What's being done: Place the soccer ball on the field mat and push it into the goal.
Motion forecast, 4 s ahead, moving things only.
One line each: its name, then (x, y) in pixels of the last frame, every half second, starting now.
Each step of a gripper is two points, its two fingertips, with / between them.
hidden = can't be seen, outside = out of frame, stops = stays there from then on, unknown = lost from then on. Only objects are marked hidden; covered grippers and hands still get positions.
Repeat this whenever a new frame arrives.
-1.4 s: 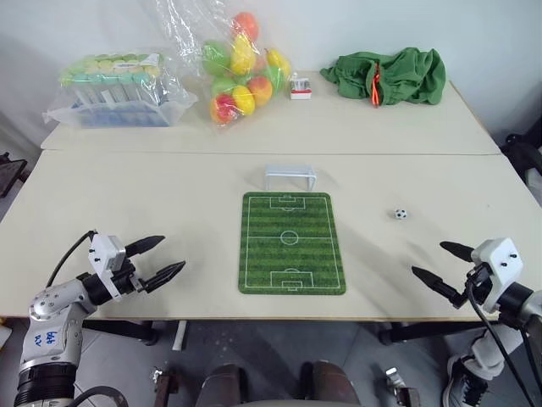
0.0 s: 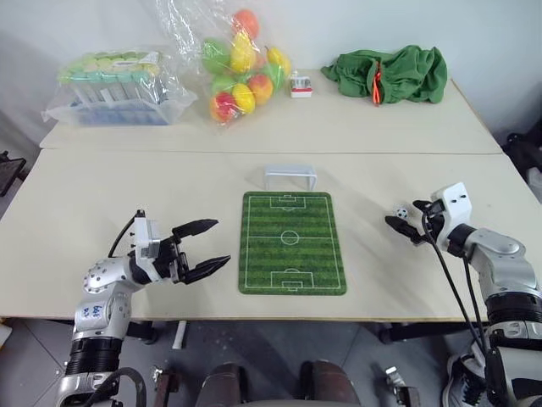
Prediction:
small black and white soccer ball: (401, 214) (392, 208) (317, 244) (286, 268) (284, 279) (282, 279) (281, 278) (281, 234) (282, 197)
left gripper: (218, 221)/(231, 256) (216, 225)/(228, 261) (212, 236)/(221, 273) (192, 249)/(202, 287) (187, 246)/(200, 284) (191, 241)/(203, 278) (195, 248)/(205, 286) (193, 239)/(203, 277) (191, 228)/(202, 266)
right gripper: (412, 203)/(384, 217) (389, 201)/(378, 210) (309, 237)/(307, 251) (277, 263)/(278, 276) (274, 263)/(276, 288) (272, 257)/(275, 287) (270, 289)/(271, 299) (282, 228)/(282, 232) (290, 182)/(290, 186)

